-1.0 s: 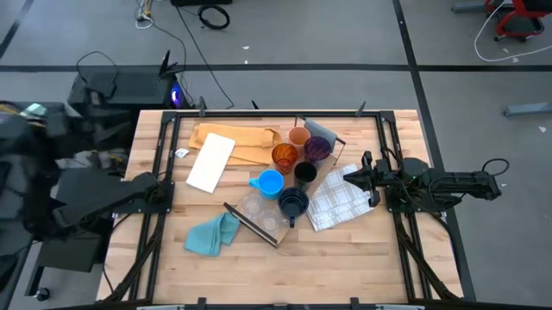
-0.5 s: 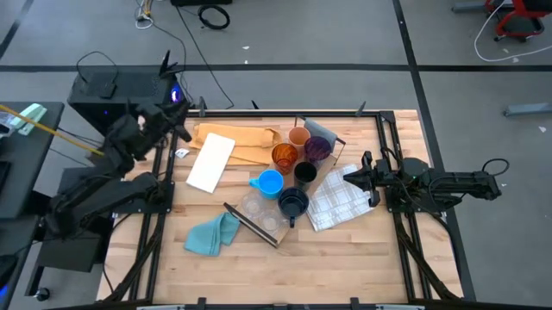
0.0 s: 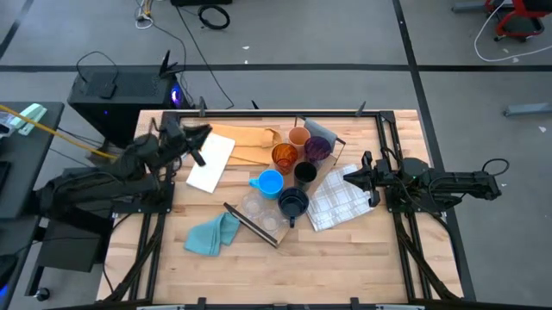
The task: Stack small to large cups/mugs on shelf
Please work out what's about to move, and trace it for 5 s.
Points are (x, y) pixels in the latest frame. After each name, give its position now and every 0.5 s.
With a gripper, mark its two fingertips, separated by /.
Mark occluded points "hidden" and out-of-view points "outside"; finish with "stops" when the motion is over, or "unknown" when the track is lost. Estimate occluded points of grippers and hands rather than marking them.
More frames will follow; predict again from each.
robot's left gripper: (210, 124)/(212, 127) (224, 149)/(226, 152) (210, 151)/(211, 153) (200, 159)/(200, 161) (207, 179)/(207, 181) (209, 181)/(209, 182) (212, 183)/(212, 184) (216, 188)/(216, 188) stops

